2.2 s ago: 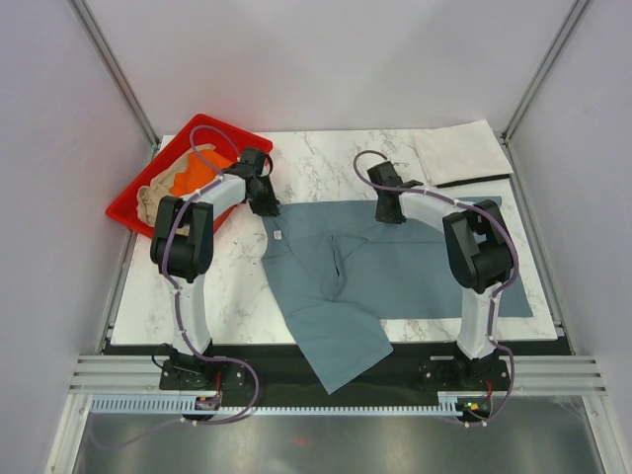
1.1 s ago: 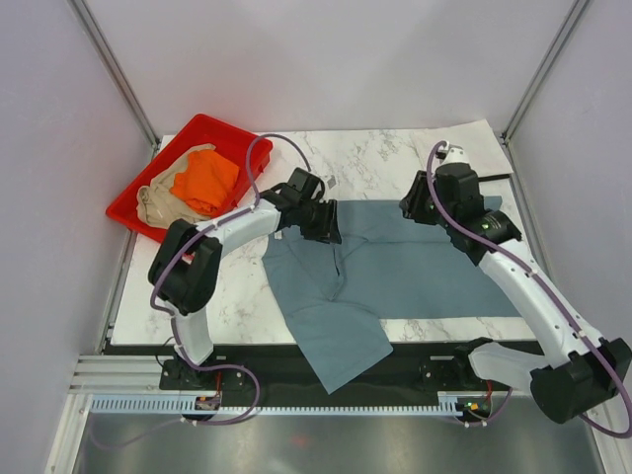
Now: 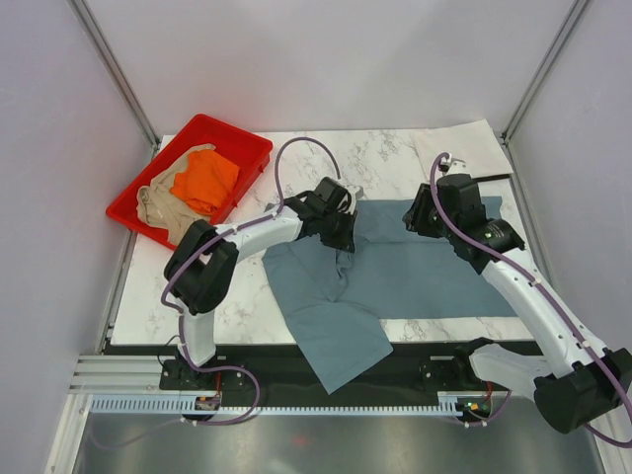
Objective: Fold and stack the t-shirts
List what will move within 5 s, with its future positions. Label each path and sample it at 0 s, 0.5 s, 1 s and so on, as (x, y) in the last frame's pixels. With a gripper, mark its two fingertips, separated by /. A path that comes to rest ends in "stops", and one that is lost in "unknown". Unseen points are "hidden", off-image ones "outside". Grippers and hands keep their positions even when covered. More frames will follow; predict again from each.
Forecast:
robot's left gripper: (353, 251)/(353, 251) (374, 255)/(374, 255) (329, 282)/(336, 283) (325, 291)/(332, 290) (328, 291)/(328, 291) (328, 289)/(328, 289) (324, 285)/(324, 285) (321, 291)/(321, 291) (321, 295)/(327, 297) (328, 368)/(332, 377) (336, 383)/(341, 396)
robot's right gripper: (405, 217)/(416, 219) (405, 217)/(416, 219) (394, 253)/(402, 255) (383, 263)/(389, 263) (383, 264)/(388, 265) (385, 264)/(385, 264) (387, 264)/(387, 264) (386, 271)/(386, 271) (391, 264)/(400, 266) (435, 229)/(443, 235) (441, 234)/(450, 241)

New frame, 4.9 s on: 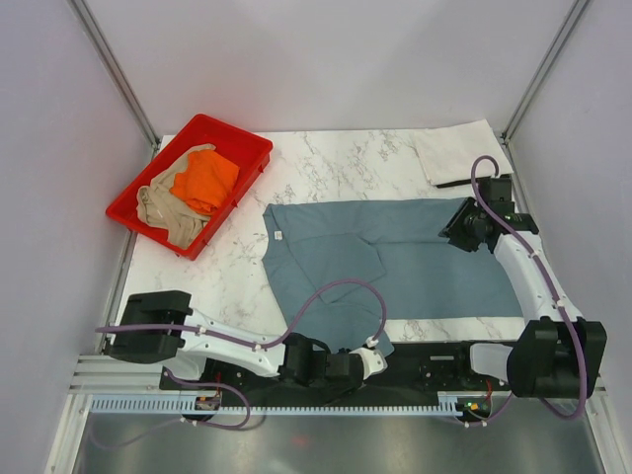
blue-gray t-shirt: (382, 271) (382, 271) (382, 271) (382, 271) (382, 271) (383, 268) (386, 259) (388, 250) (389, 245) stops
robot's left gripper: (335, 383)/(340, 396) (339, 388)/(339, 388) (336, 381)/(336, 381) (330, 374)/(330, 374) (329, 373)/(329, 373) (326, 360)/(326, 360) (316, 304)/(316, 304) (299, 242)/(299, 242) (292, 222)/(292, 222) (288, 217)/(288, 217) (280, 216)/(280, 216)
robot's right gripper: (441, 234)/(449, 240) (450, 238)/(459, 244) (526, 285)/(531, 295) (524, 300)/(530, 313) (527, 305)/(532, 318) (529, 314)/(529, 314) (521, 294)/(521, 294) (525, 270)/(525, 270) (520, 253)/(520, 253) (515, 245)/(515, 245) (506, 238)/(506, 238)

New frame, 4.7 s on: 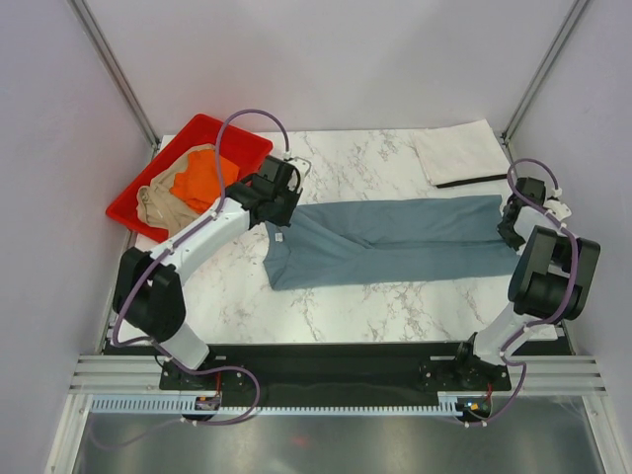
robot's left gripper: (286, 217)/(286, 217) (281, 217)/(281, 217) (283, 216)/(283, 216) (278, 209)/(287, 213) (284, 237)/(295, 239) (267, 275)/(277, 276) (262, 270)/(272, 270) (279, 279)/(287, 278) (260, 280)/(269, 279) (270, 249)/(280, 247) (282, 266)/(289, 263)
robot's right gripper: (511, 243)/(511, 243) (506, 238)/(506, 238) (508, 238)/(508, 238) (512, 228)/(514, 231) (501, 248)/(502, 250) (505, 266)/(508, 269) (514, 262)/(519, 269) (516, 273)/(520, 279) (521, 273)/(527, 280) (423, 198)/(431, 200) (334, 214)/(343, 210)

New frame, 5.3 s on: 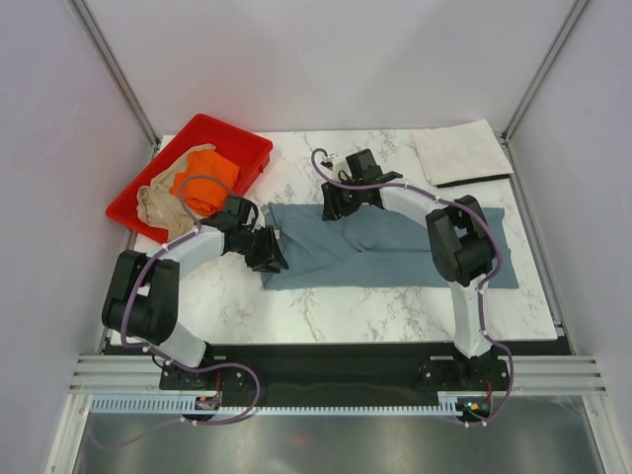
robot's left gripper: (280, 270)/(287, 267) (276, 273)/(283, 270) (276, 273)/(283, 271) (276, 273)/(283, 270) (274, 269)/(281, 266) (286, 214)/(294, 212) (302, 212)/(309, 212) (308, 211)/(315, 211) (305, 210)/(312, 211) (310, 210)/(310, 210) (309, 203)/(309, 203)
robot's right gripper: (325, 218)/(333, 213) (321, 221)/(328, 217) (325, 221)/(325, 221) (341, 207)/(341, 207) (345, 209)/(354, 206) (358, 207)/(366, 206) (353, 219)/(359, 219) (355, 225)/(362, 225) stops

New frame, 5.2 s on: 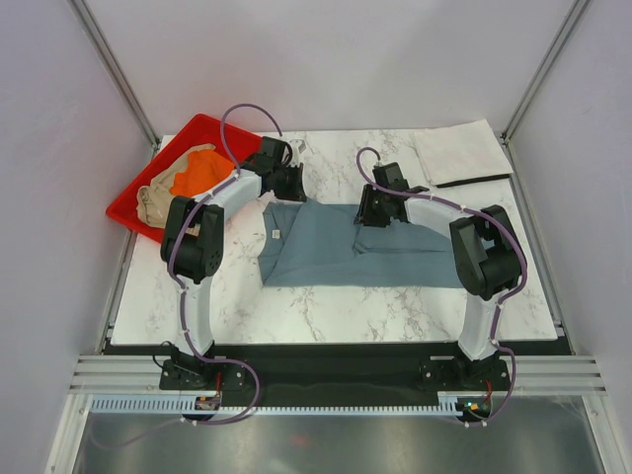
robot's left gripper: (306, 200)/(306, 200) (301, 202)/(301, 202) (297, 207)/(297, 207) (297, 207)/(297, 207) (300, 200)/(300, 200) (297, 192)/(303, 192) (302, 234)/(309, 234) (288, 277)/(296, 277) (276, 279)/(285, 279) (277, 275)/(287, 273) (272, 287)/(282, 285)
robot's right gripper: (357, 221)/(365, 223) (353, 219)/(362, 221) (352, 223)/(359, 225) (357, 225)/(357, 225) (362, 219)/(362, 219) (368, 220)/(375, 221) (360, 247)/(364, 247) (372, 271)/(376, 271) (376, 267)/(386, 268) (345, 237)/(363, 240) (345, 230)/(358, 232)

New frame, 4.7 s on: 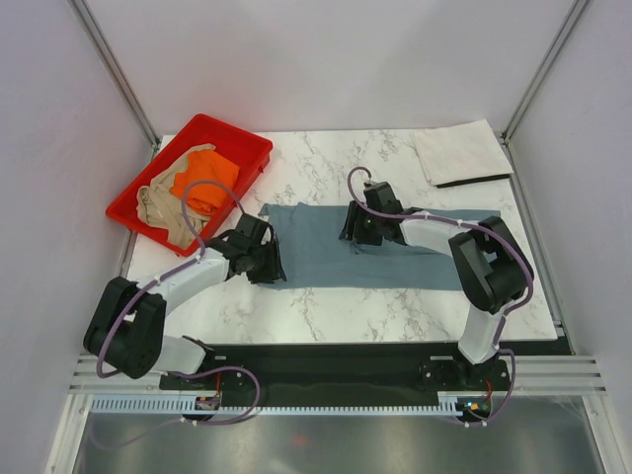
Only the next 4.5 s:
blue-gray t-shirt: (383, 248) (383, 248) (383, 248) (383, 248) (384, 244) (392, 235) (402, 227) (405, 226) (406, 224) (405, 220)
robot's left gripper: (275, 280)/(285, 278) (272, 287)/(282, 285) (272, 287)/(282, 285) (278, 259)/(289, 256) (290, 242)/(301, 240) (307, 208)/(316, 206) (329, 180)/(339, 178) (352, 207)/(352, 207) (337, 228)/(337, 228) (335, 220)/(335, 220)
robot's right gripper: (342, 237)/(358, 240) (346, 229)/(359, 231) (350, 226)/(355, 226) (363, 210)/(383, 210) (374, 212)/(405, 214) (390, 221)/(421, 227) (389, 223)/(420, 228) (396, 231)/(427, 235) (397, 237)/(428, 242) (399, 239)/(430, 243)

